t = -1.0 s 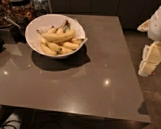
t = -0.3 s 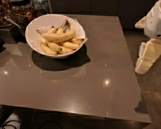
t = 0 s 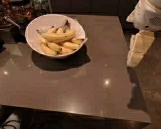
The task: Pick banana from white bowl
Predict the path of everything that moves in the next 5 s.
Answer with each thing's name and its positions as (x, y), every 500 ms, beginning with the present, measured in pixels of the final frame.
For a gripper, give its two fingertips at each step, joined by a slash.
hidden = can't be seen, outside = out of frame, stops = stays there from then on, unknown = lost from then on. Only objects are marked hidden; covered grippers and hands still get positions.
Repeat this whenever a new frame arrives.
robot gripper: (131, 65)/(127, 20) (123, 56)/(116, 14) (112, 49)/(104, 8) (101, 42)/(92, 2) (91, 37)/(80, 0) (83, 36)/(71, 3) (76, 34)/(66, 8) (71, 34)/(62, 13) (66, 35)/(58, 19) (64, 38)/(57, 24) (64, 41)/(57, 28)

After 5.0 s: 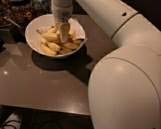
yellow banana: (58, 36) (58, 36) (58, 36) (58, 36) (58, 35) (58, 32) (57, 30) (60, 32) (62, 36) (60, 36) (60, 37)
robot gripper: (64, 41)/(57, 28) (64, 42)/(58, 31) (64, 41)/(60, 33) (64, 41)/(60, 33) (64, 39)/(61, 32) (63, 37)/(60, 30) (62, 36)/(59, 28) (64, 38)/(62, 30) (65, 43)/(64, 35) (64, 43)/(62, 35) (64, 45)/(62, 36)

